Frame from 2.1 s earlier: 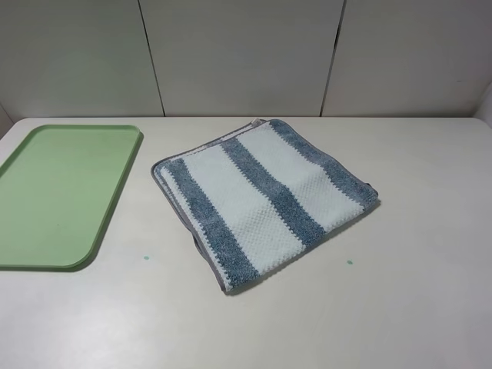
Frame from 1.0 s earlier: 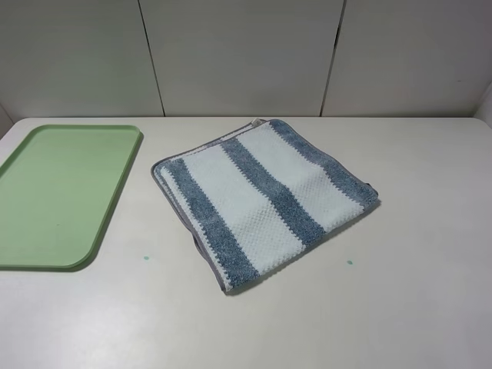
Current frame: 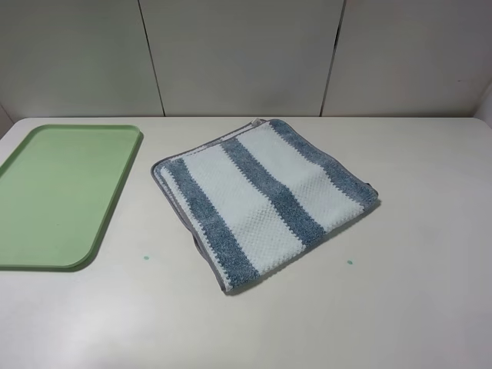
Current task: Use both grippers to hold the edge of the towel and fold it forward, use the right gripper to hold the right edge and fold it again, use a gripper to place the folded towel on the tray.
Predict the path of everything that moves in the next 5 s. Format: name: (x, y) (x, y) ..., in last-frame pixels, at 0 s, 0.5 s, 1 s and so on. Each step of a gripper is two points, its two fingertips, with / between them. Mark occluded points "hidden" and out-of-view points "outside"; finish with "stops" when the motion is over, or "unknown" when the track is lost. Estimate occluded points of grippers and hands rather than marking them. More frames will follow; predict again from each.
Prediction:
left gripper: outside outside (223, 277)/(173, 229) (246, 303)/(202, 252) (233, 327)/(198, 269) (244, 324)/(207, 269) (263, 313)/(222, 263) (281, 304)/(238, 259) (280, 308)/(238, 263) (280, 311)/(239, 267) (281, 310)/(241, 267)
right gripper: outside outside (384, 124)/(457, 142) (354, 143)/(417, 169) (328, 149)/(385, 177) (324, 155)/(379, 182) (326, 161)/(381, 185) (329, 168)/(384, 190) (330, 182)/(384, 205) (332, 196)/(384, 219) (332, 202)/(384, 225)

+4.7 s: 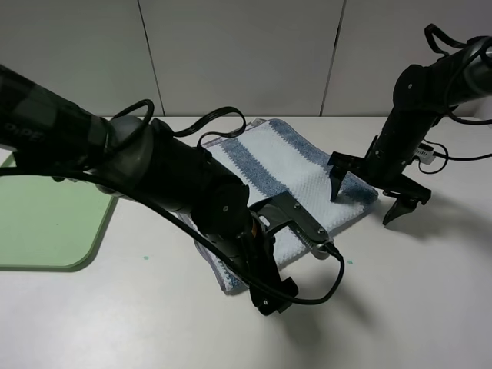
blue and white striped towel: (260, 198) (260, 198) (260, 198) (262, 200) (262, 200) (262, 200) (263, 200) (265, 201) (272, 202) (286, 204) (311, 211)
left gripper: (280, 312)/(239, 268) (283, 309)/(242, 266) (276, 299)/(247, 269) (262, 284)/(257, 279) (260, 280)/(256, 276) (258, 287)/(249, 277) (255, 294)/(244, 282) (255, 288)/(251, 285) (265, 286)/(261, 282) (280, 285)/(276, 281) (300, 286)/(296, 281)
right gripper: (332, 201)/(384, 224) (331, 203)/(383, 226) (337, 206)/(377, 225) (344, 207)/(355, 210) (344, 208)/(354, 210) (344, 208)/(354, 210) (344, 208)/(354, 210) (344, 208)/(354, 210) (357, 202)/(367, 203) (385, 192)/(396, 191) (422, 187)/(436, 184)

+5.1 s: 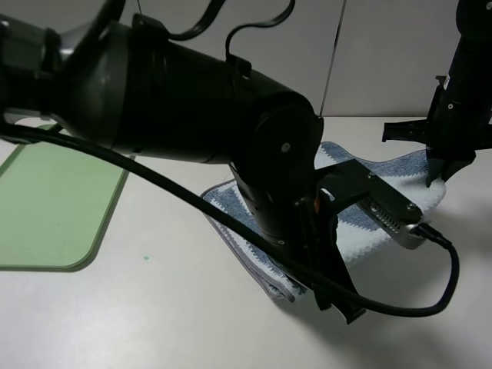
blue and white striped towel: (315, 212) (315, 208) (312, 207) (304, 199) (302, 191) (298, 192) (295, 190) (292, 192) stops
left gripper: (304, 286)/(299, 281) (293, 274)/(288, 270) (277, 248)/(272, 244) (257, 212)/(252, 208) (240, 187)/(235, 183) (229, 183)/(224, 179) (221, 177)/(217, 173) (218, 181)/(213, 177) (231, 195)/(198, 169) (234, 200)/(192, 165) (215, 174)/(166, 138)
right gripper: (428, 186)/(442, 183) (424, 164)/(438, 161) (419, 159)/(433, 157) (401, 141)/(412, 141) (382, 128)/(391, 129) (370, 131)/(378, 133) (359, 130)/(366, 132) (353, 135)/(359, 137) (337, 127)/(378, 139) (332, 126)/(386, 141) (336, 108)/(391, 118)

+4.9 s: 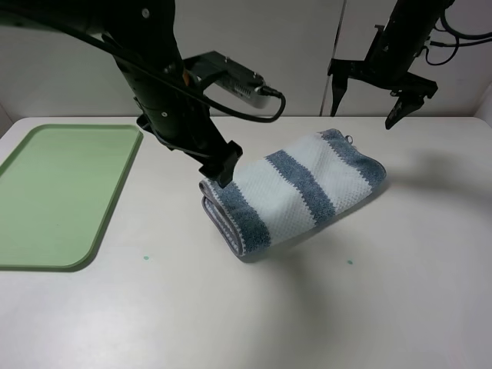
left gripper: (223, 188)/(178, 153) (192, 130)/(129, 89) (48, 97)/(0, 58) outside outside outside outside outside outside outside outside
right gripper: (332, 117)/(387, 129) (347, 81)/(405, 84) (364, 61)/(424, 56) (364, 77)/(422, 71) (362, 76)/(421, 72) (362, 78)/(419, 72) (363, 82)/(416, 71) (357, 103)/(404, 87) (347, 134)/(386, 116) (340, 161)/(374, 142) (345, 178)/(376, 163)

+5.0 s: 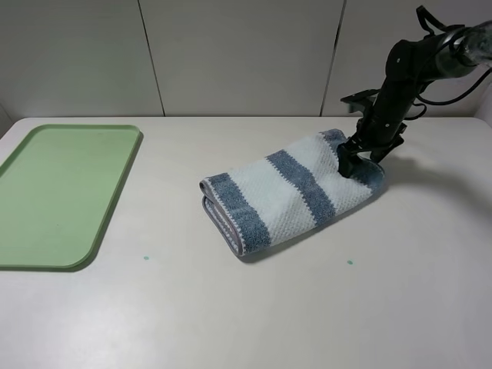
blue and white striped towel: (291, 191) (291, 191) (292, 190) (316, 179) (346, 162) (362, 148) (350, 151) (339, 159) (335, 165) (331, 171) (328, 175)
right gripper: (345, 178)/(376, 163) (346, 176)/(363, 167) (347, 175)/(353, 171) (368, 156)/(373, 152) (393, 131)/(399, 127) (404, 110)/(410, 105) (375, 113)/(381, 108) (349, 128)/(355, 123) (339, 139)/(348, 133) (323, 142)/(354, 128) (318, 120)/(367, 101)

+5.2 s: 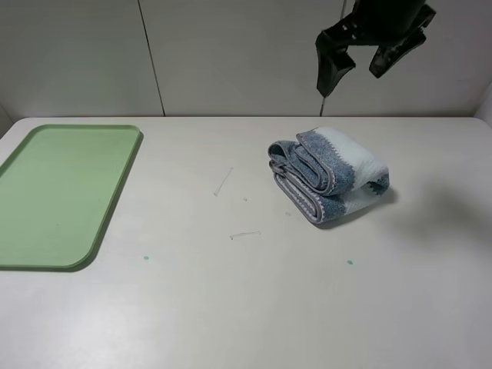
left gripper: outside outside outside outside outside outside outside outside outside (62, 129)/(0, 135) (157, 144)/(87, 151)
right gripper: (324, 97)/(377, 78) (384, 79)/(454, 59) outside outside outside outside outside outside outside outside outside

